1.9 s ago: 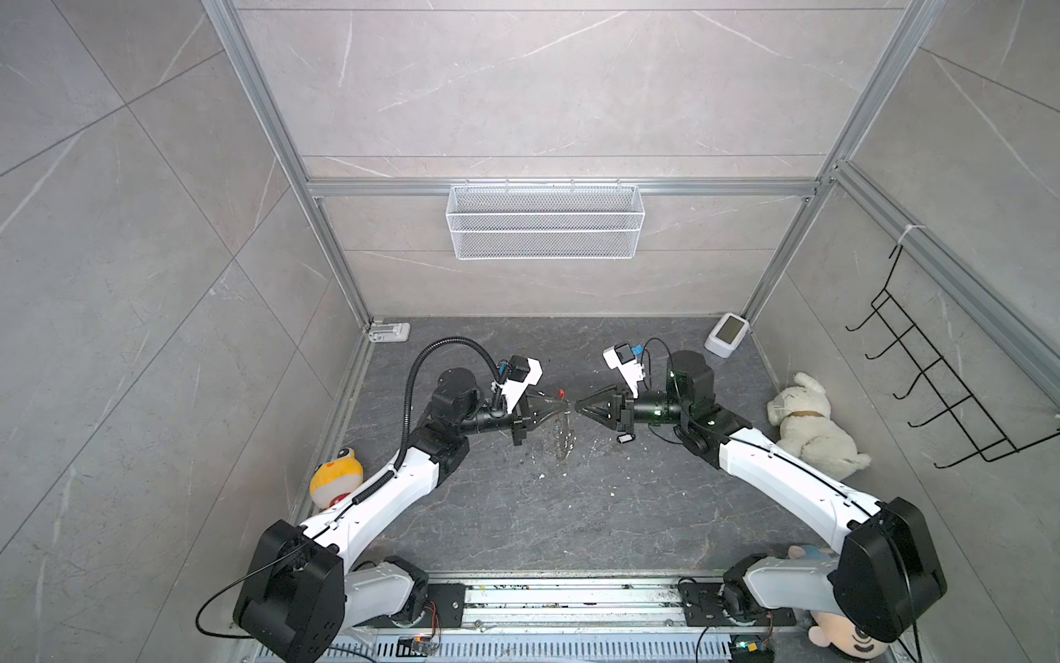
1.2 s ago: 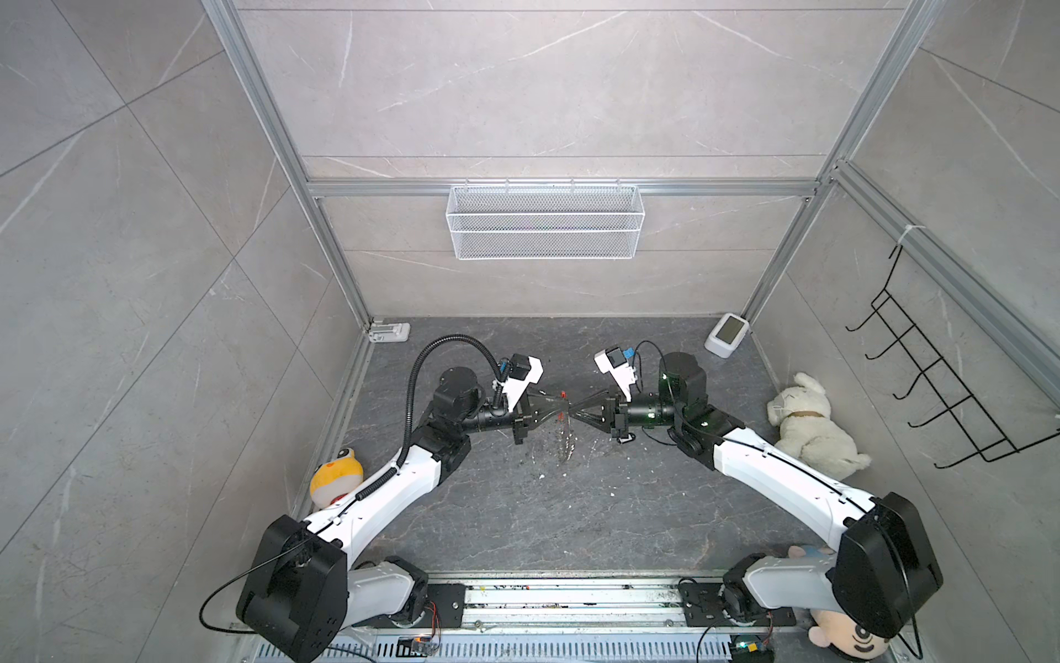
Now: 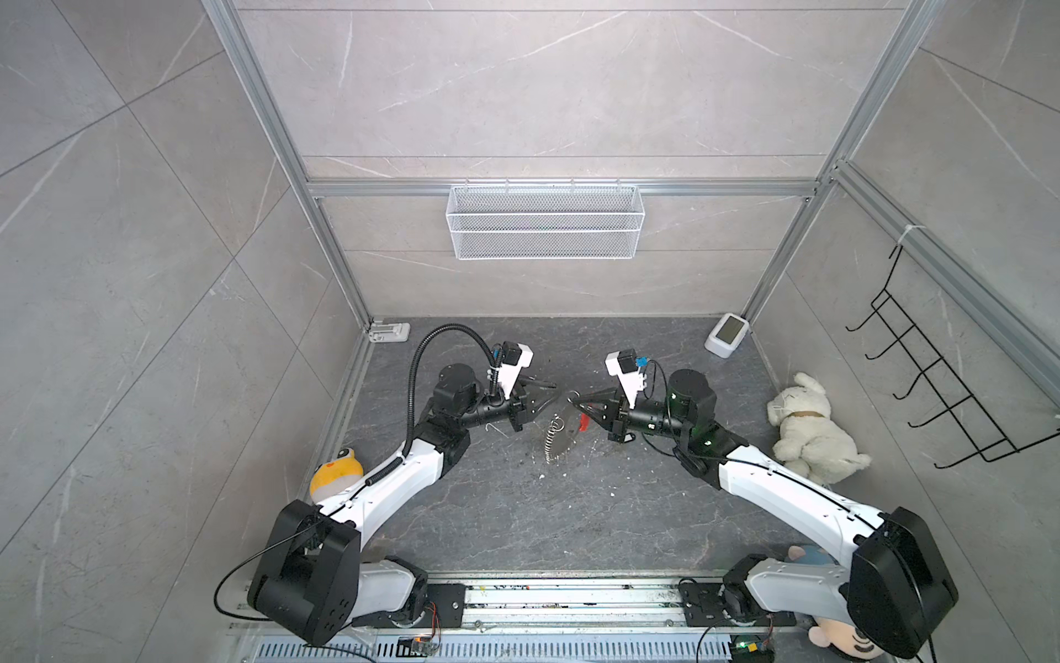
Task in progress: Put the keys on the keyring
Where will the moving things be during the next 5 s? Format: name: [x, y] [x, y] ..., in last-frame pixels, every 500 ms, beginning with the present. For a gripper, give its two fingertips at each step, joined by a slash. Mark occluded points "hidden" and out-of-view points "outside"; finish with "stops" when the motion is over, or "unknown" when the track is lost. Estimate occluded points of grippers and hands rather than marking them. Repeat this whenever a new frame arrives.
key with red tag: [585, 421] [588, 391] [582, 390] [575, 390] [559, 405] [558, 394] [564, 382] [561, 394] [568, 383] [602, 425] [575, 423]

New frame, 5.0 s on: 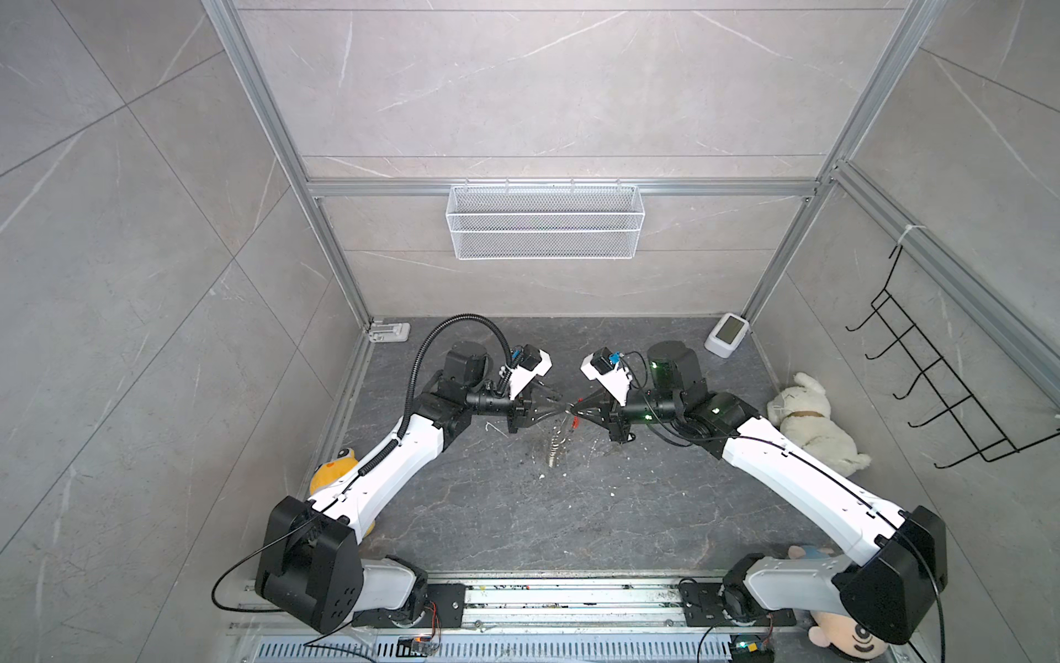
key with red tag: [575, 423] [567, 413] [585, 422] [560, 418] [548, 390] [570, 401] [553, 417] [540, 425] [554, 399] [558, 399] [540, 395]
robot's right gripper: [572, 410]/[572, 410] [571, 410]/[571, 410] [570, 408]/[570, 408] [593, 398]/[606, 387] [621, 401]/[634, 401] [617, 405]/[630, 406] [628, 429]/[642, 433] [618, 442]/[626, 443] [617, 445]/[624, 446] [619, 443]/[619, 443] [618, 417]/[618, 417]

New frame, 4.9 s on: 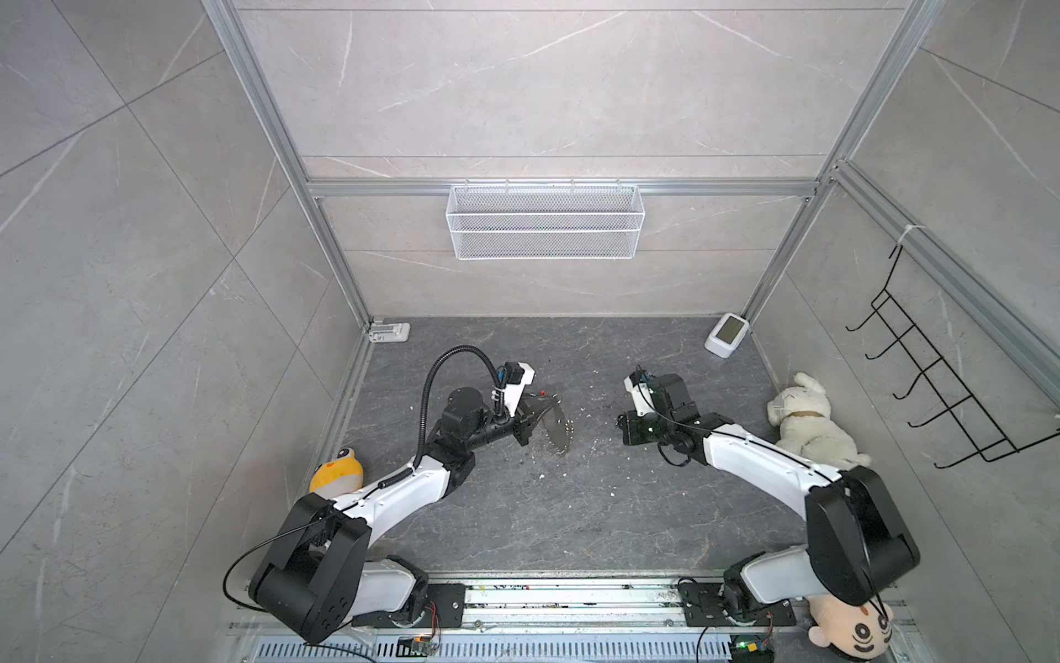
key with red tag: [543, 396] [528, 390] [549, 411] [561, 403] [564, 395] [553, 418] [542, 426] [544, 401] [561, 393] stops
key with black tag: [619, 424] [588, 419] [576, 418] stops
robot's right gripper: [620, 424]/[620, 424] [596, 408]/[596, 408] [580, 411]/[580, 411] [574, 409]/[574, 409] [574, 405]/[574, 405] [573, 403]/[573, 403] [573, 405]/[573, 405] [572, 407]/[572, 407] [571, 409]/[574, 407] [588, 397]/[593, 390] [569, 408]/[573, 401]

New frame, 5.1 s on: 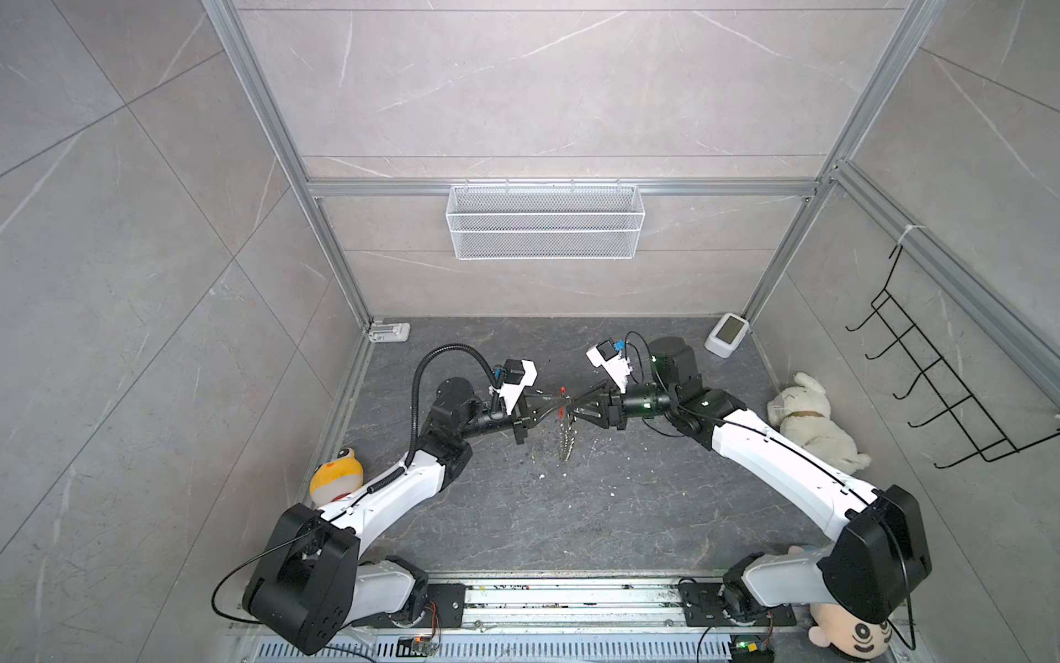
metal keyring plate: [566, 431] [556, 419] [572, 425] [576, 432] [572, 435] [561, 447] [568, 431] [575, 411] [568, 419] [559, 422] [567, 403]
key with red tag: [563, 393] [568, 387] [587, 393] [591, 395] [582, 400] [573, 429] [570, 402] [570, 380] [573, 385] [570, 397] [565, 364]
key with black tag: [571, 418] [567, 418] [583, 416] [584, 425] [579, 427] [575, 424] [576, 414] [576, 403] [575, 401] [570, 401] [574, 389]
robot's left gripper: [565, 401]/[565, 401] [564, 399]/[564, 399] [555, 382]/[564, 400] [561, 399]/[563, 412] [567, 403]/[569, 414] [569, 411]/[569, 411] [567, 410]/[567, 410] [568, 393]/[568, 393] [567, 386]/[567, 386] [566, 381]/[566, 381] [565, 372]/[565, 372]
robot's right gripper: [568, 409]/[572, 402] [565, 404]/[565, 404] [578, 403]/[578, 403] [581, 414]/[581, 414] [574, 416]/[574, 416] [572, 414]/[572, 414] [571, 408]/[575, 400] [582, 392]/[585, 386] [576, 388]/[578, 383] stops

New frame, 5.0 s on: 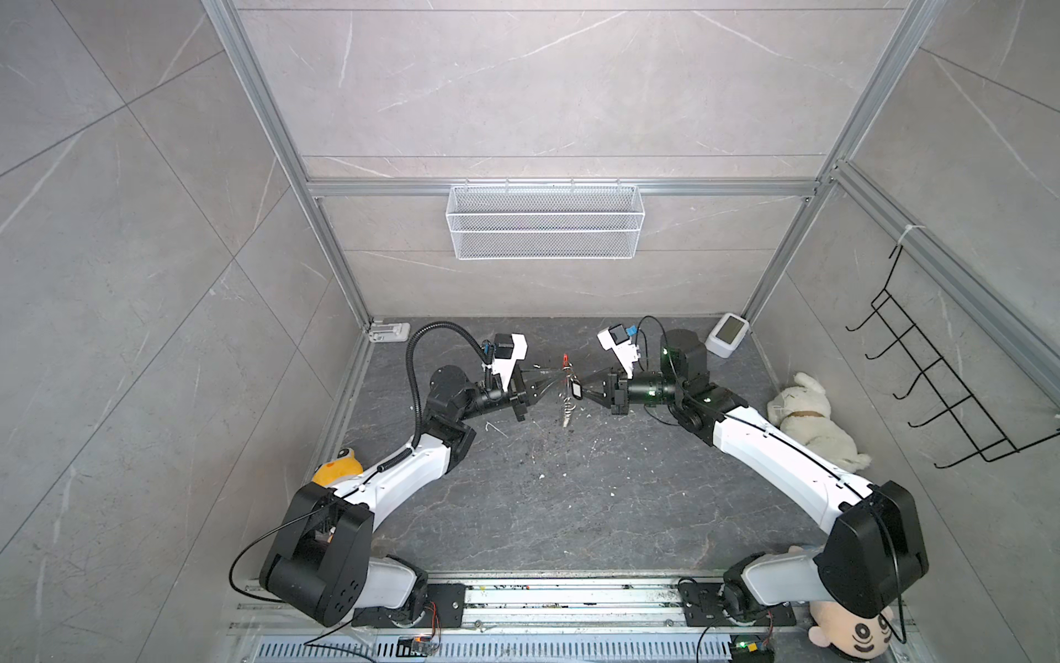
key with red tag: [565, 361] [565, 371] [567, 367] [576, 365] [574, 372] [560, 396] [571, 393] [573, 368] [569, 378] [567, 387] [569, 394]
robot's left gripper: [565, 373]/[565, 373] [564, 381]/[564, 381] [564, 378]/[564, 378] [566, 372]/[566, 372] [568, 373]/[568, 373] [569, 378]/[569, 378] [570, 379]/[570, 379] [570, 379]/[570, 379] [570, 377]/[570, 377] [564, 370]/[568, 380] [567, 389]/[569, 398]

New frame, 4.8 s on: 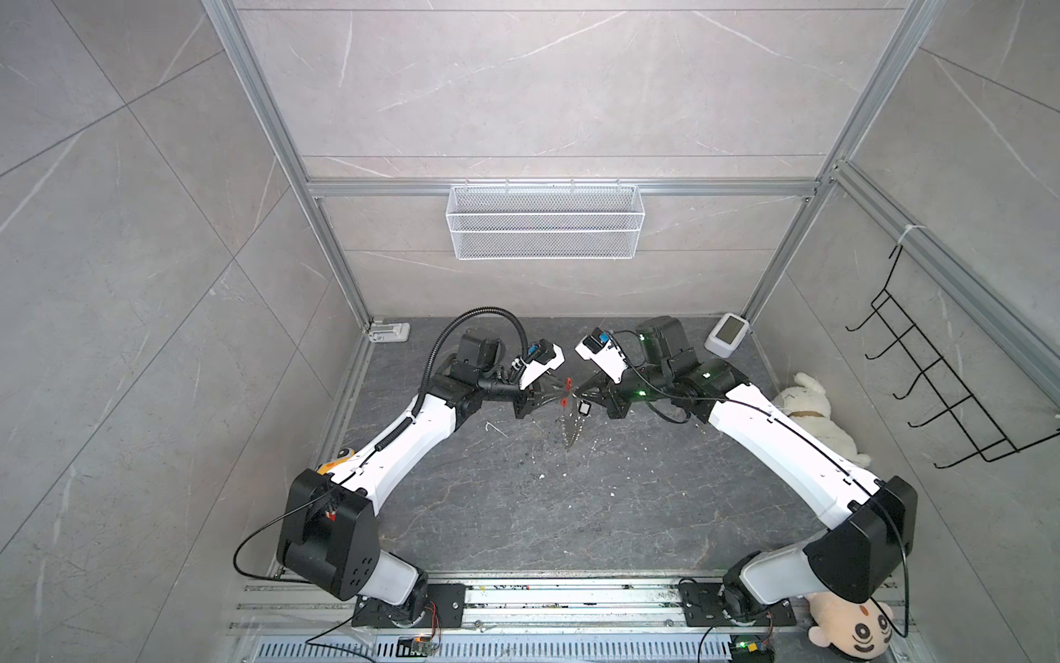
robot's right gripper: [578, 392]/[578, 392] [573, 396]/[573, 396] [572, 395]/[572, 395] [584, 377]/[588, 372] [576, 384]/[579, 378] [571, 385]/[574, 380] [571, 382]/[571, 381] [570, 380]/[570, 380] [574, 386]/[574, 386] stops

